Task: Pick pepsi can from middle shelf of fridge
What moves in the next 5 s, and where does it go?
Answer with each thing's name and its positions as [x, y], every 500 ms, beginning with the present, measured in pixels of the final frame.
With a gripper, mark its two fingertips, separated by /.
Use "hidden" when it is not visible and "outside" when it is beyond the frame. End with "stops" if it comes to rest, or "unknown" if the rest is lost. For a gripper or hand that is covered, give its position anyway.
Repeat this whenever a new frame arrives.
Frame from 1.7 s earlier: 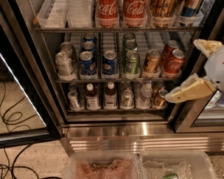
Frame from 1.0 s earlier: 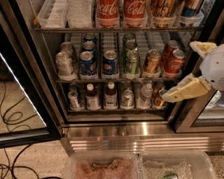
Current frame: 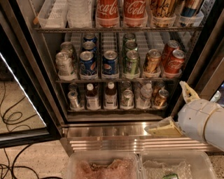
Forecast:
robot gripper: [145, 129]/[181, 82] [143, 127]/[181, 82] [146, 124]/[188, 90] [152, 121]/[199, 102] [150, 123]/[197, 106] [143, 127]/[188, 108] [134, 131]/[176, 109] [126, 135]/[166, 109] [124, 135]/[164, 109] [114, 146]/[162, 117] [109, 144]/[159, 114]

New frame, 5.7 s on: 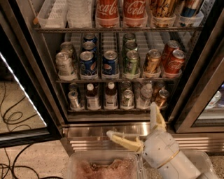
robot gripper: [107, 133]/[153, 103] [104, 133]/[150, 103] [101, 133]/[146, 102] [91, 133]/[138, 104] [89, 132]/[136, 105] [92, 128]/[138, 103] [90, 125]/[135, 98] [84, 123]/[128, 92] [80, 120]/[124, 89] [76, 117]/[120, 87] [74, 116]/[118, 86]

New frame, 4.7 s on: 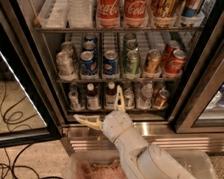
robot gripper: [74, 116]/[119, 86] [73, 115]/[118, 85] [73, 114]/[117, 84] [71, 113]/[114, 83] [67, 110]/[110, 81] [65, 107]/[108, 79] [68, 103]/[111, 79] [70, 101]/[108, 79] [73, 97]/[103, 79] [78, 93]/[99, 81] [75, 94]/[101, 79]

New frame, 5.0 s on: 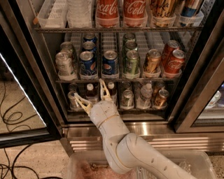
robot gripper: [75, 94]/[101, 79] [68, 101]/[106, 78] [65, 100]/[104, 76] [67, 93]/[97, 75] [68, 89]/[95, 73] [68, 84]/[95, 68] [69, 82]/[95, 67] [71, 80]/[95, 65] [73, 77]/[94, 63] [73, 74]/[94, 62] [73, 71]/[93, 60]

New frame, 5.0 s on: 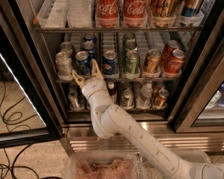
blue pepsi can: [85, 64] [85, 64] [85, 64] [85, 64] [85, 63] [84, 63] [84, 60] [83, 59] [83, 57] [83, 55] [85, 56]
robot gripper: [73, 71]/[93, 60] [74, 69]/[93, 59] [76, 67]/[94, 58] [76, 67]/[94, 58] [76, 67]/[94, 58] [76, 67]/[93, 57] [75, 65]/[93, 56] [74, 63]/[93, 54] [74, 61]/[93, 53] [73, 59]/[93, 51] [75, 59]/[95, 51]

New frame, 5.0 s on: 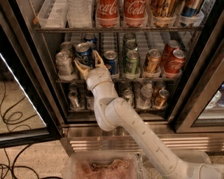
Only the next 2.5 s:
blue pepsi can: [85, 56] [86, 59] [86, 62] [88, 81] [87, 104] [87, 121]
blue pepsi can: [90, 55] [90, 56] [90, 57] [89, 62] stops
robot gripper: [75, 59]/[95, 51] [76, 62]/[95, 54] [76, 65]/[96, 56] [76, 87]/[97, 74] [74, 111]/[97, 97] [72, 128]/[97, 113]

